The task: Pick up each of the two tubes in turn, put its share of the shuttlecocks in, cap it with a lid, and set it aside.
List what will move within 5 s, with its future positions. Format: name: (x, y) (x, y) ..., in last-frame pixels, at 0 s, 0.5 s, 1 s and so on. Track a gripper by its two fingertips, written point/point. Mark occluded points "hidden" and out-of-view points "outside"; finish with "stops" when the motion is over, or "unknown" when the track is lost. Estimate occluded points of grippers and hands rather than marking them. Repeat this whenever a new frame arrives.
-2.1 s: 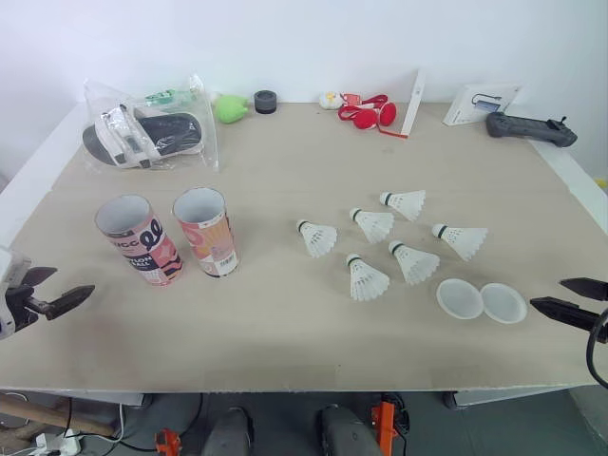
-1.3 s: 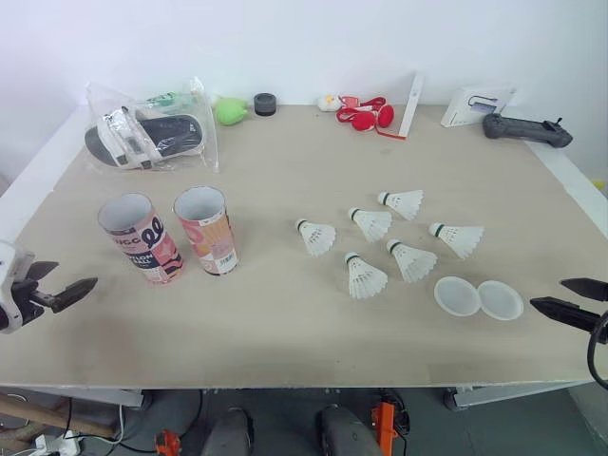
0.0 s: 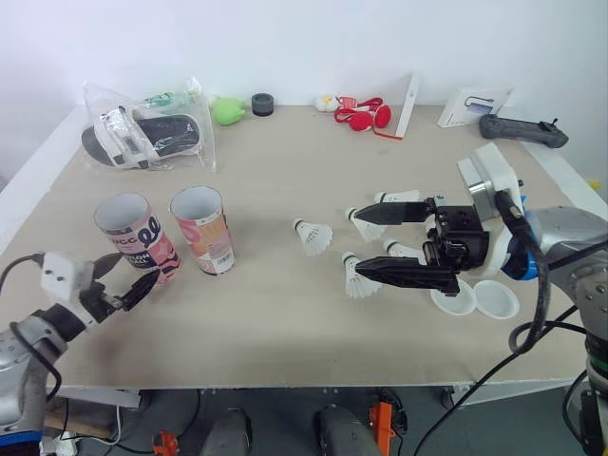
pink tube with navy lettering: (141, 241) (142, 233) (141, 226) (138, 243) (143, 281) (201, 312) (207, 311) (211, 309) stops
white shuttlecock: (363, 276) (363, 276) (363, 276) (363, 276) (363, 276) (363, 276) (363, 276) (363, 275) (363, 270) (353, 266) (344, 262)
left gripper: (123, 253)/(160, 270) (141, 241)/(183, 253) (144, 235)/(187, 244) (140, 250)/(175, 268) (143, 290)/(159, 329) (185, 320)/(194, 359) (189, 318)/(198, 355) (194, 316)/(202, 352) (197, 313)/(205, 349) stops
right gripper: (353, 216)/(354, 268) (352, 216)/(353, 268) (349, 214)/(348, 266) (355, 230)/(350, 279) (374, 268)/(360, 310) (367, 281)/(336, 313) (363, 278)/(328, 299) (360, 275)/(321, 287) (357, 278)/(323, 282) (352, 276)/(330, 279) (348, 275)/(338, 276)

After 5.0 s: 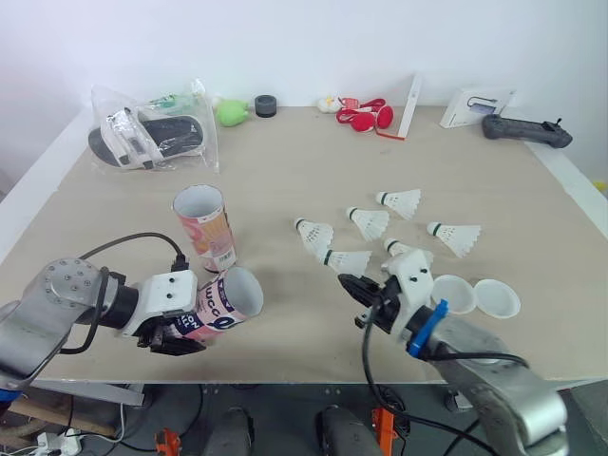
pink tube with navy lettering: (215, 308) (217, 306) (219, 305) (221, 304) (223, 304) (225, 303) (229, 301) (231, 300) (234, 298) (240, 296) (244, 294)
white shuttlecock: (344, 262) (297, 281) (262, 288) hidden hidden hidden hidden hidden hidden hidden hidden
white shuttlecock: (315, 237) (315, 237) (315, 237) (315, 237) (315, 236) (313, 233) (302, 230) (285, 260) (276, 272) hidden hidden
white shuttlecock: (409, 259) (412, 259) (413, 259) hidden hidden (413, 259) (413, 259) hidden hidden hidden (426, 260)
white plastic lid: (454, 296) hidden hidden hidden hidden (458, 295) (458, 295) (458, 295) hidden hidden (470, 299)
left gripper: (198, 312)/(207, 348) (201, 310)/(210, 346) (202, 309)/(212, 345) (203, 308)/(213, 344) (205, 307)/(215, 344) (207, 306)/(216, 342) (210, 304)/(220, 340) (212, 302)/(222, 338) (215, 302)/(224, 338) (220, 300)/(230, 336) (225, 298)/(234, 334)
right gripper: (348, 275)/(338, 276) (310, 289)/(302, 298) (276, 294)/(274, 313) (301, 257)/(290, 293) (314, 233)/(293, 259) (302, 231)/(283, 238) (298, 234)/(291, 238) (286, 269)/(280, 277) (295, 268)/(287, 290) (366, 256)/(347, 295) (433, 268)/(405, 295)

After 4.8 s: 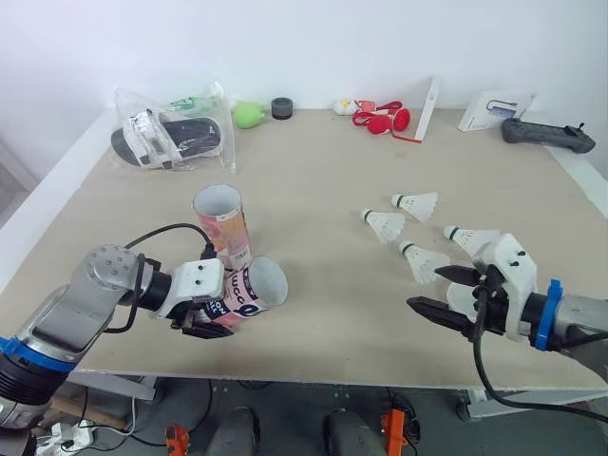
white shuttlecock: (424, 261) (429, 258) (434, 255) (404, 256) (365, 257) (326, 259) (294, 272) (272, 280) (268, 279) hidden hidden
right gripper: (434, 271)/(407, 301) (432, 265)/(402, 285) (431, 259)/(397, 268) (400, 261)/(373, 268) (363, 265)/(345, 272) (326, 270)/(316, 276) (298, 272)/(300, 300) (279, 264)/(286, 296) (272, 257)/(275, 267) (264, 270)/(267, 278) (255, 283)/(259, 288)

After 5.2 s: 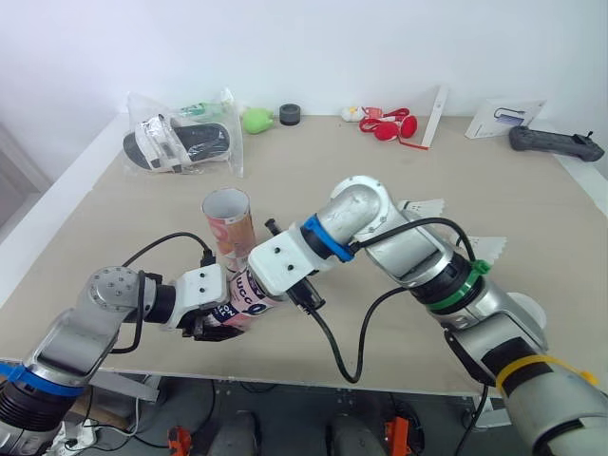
pink tube with navy lettering: (249, 294) (249, 294) (248, 295) (250, 295) (251, 295) (252, 295) (256, 291) (285, 280) (320, 274) (330, 279) (330, 278)
white shuttlecock: hidden (268, 283) hidden hidden hidden (271, 284) (270, 278) (293, 264) (323, 257) (333, 263) (333, 262)
left gripper: (235, 295)/(244, 332) (235, 295)/(245, 332) (235, 296)/(245, 332) (237, 297)/(246, 333) (237, 297)/(247, 333) (238, 297)/(248, 333) (244, 295)/(254, 331) (284, 287)/(298, 319) (326, 282)/(344, 310) (333, 284)/(351, 313) (333, 283)/(350, 311)
right gripper: (252, 288)/(256, 293) (251, 280)/(254, 287) (244, 294)/(248, 299) (251, 285)/(255, 291) (253, 282)/(258, 289) (256, 280)/(260, 287) (279, 261)/(283, 269) (349, 243)/(358, 272) (430, 243)/(442, 294) (461, 245)/(468, 296) (414, 235)/(419, 275)

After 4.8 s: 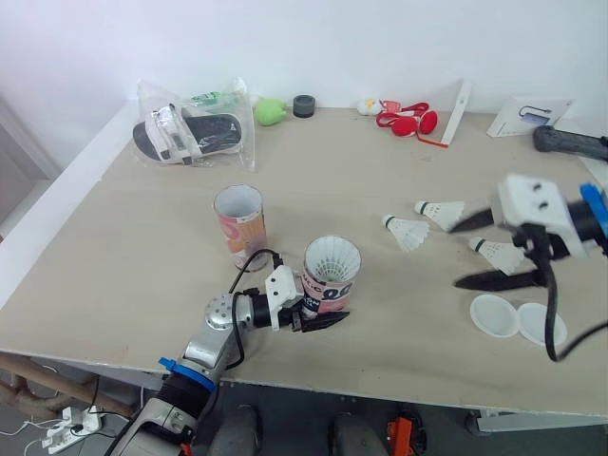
white plastic lid: (494, 315) (494, 315) (494, 315) (494, 315) (492, 313) (488, 309) (485, 308) (406, 254) (349, 229) (335, 239) (338, 236)
right gripper: (448, 231)/(454, 284) (363, 242)/(367, 262) (320, 247)/(324, 254) (344, 232)/(352, 248) (442, 259)/(464, 306) (465, 266)/(478, 305) (474, 287)/(476, 294) (393, 227)/(395, 235) (334, 199)/(337, 207) (321, 212)/(324, 219) (325, 208)/(328, 216)

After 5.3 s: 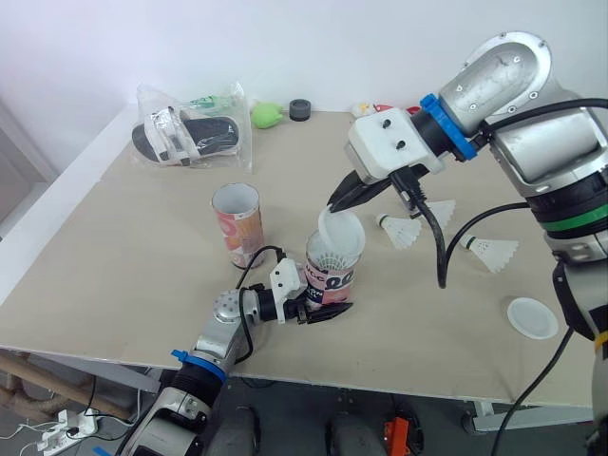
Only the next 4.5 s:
white plastic lid: (341, 231) (342, 239) (335, 242) (336, 243) (338, 246) (339, 247) (336, 246) (331, 247) stops
right gripper: (328, 203)/(331, 211) (325, 213)/(327, 222) (319, 215)/(322, 223) (321, 216)/(325, 226) (323, 221)/(331, 234) (322, 219)/(333, 236) (318, 220)/(328, 236) (315, 253)/(318, 259) (311, 254)/(314, 259) (373, 222)/(373, 264)

